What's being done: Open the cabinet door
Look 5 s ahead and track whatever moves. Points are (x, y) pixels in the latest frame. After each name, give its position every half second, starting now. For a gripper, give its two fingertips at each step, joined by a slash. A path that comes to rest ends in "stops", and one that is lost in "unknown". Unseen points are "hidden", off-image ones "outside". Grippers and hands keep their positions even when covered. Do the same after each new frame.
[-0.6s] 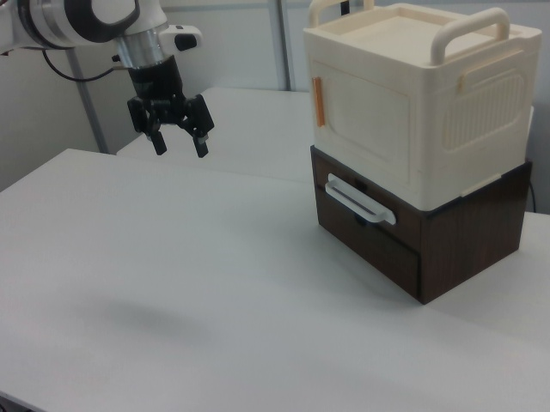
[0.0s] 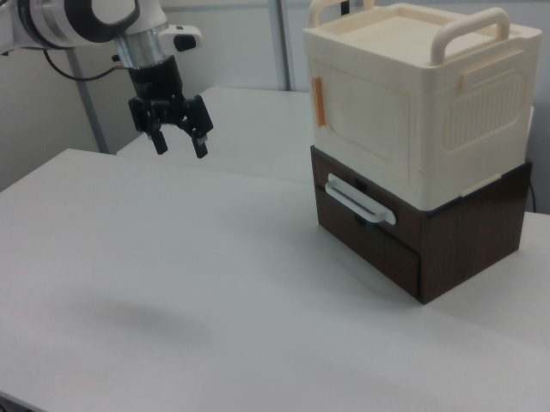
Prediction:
cream cabinet door with copper handle: (359, 120) (359, 120) (359, 120) (359, 120) (359, 120) (359, 120) (359, 120) (360, 120) (359, 120) (352, 124) (340, 131)
gripper: (202, 156)/(166, 153) (202, 156)/(166, 153) (201, 157)/(165, 153) (208, 155)/(173, 151) (257, 118)/(232, 106) (310, 98)/(288, 84) (323, 86)/(300, 72) (326, 86)/(312, 80) (322, 86)/(317, 85) (305, 96)/(300, 94) (271, 118)/(247, 113)

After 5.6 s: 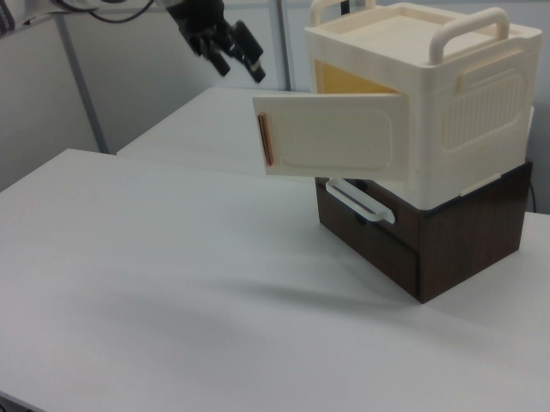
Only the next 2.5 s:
cream cabinet door with copper handle: (333, 136) (344, 150) (355, 163) (366, 176) (358, 175) (350, 172)
gripper: (261, 77)/(229, 72) (283, 91)/(251, 86) (284, 126)/(247, 124) (247, 135)/(212, 129) (213, 151)/(178, 144) (209, 162)/(174, 155)

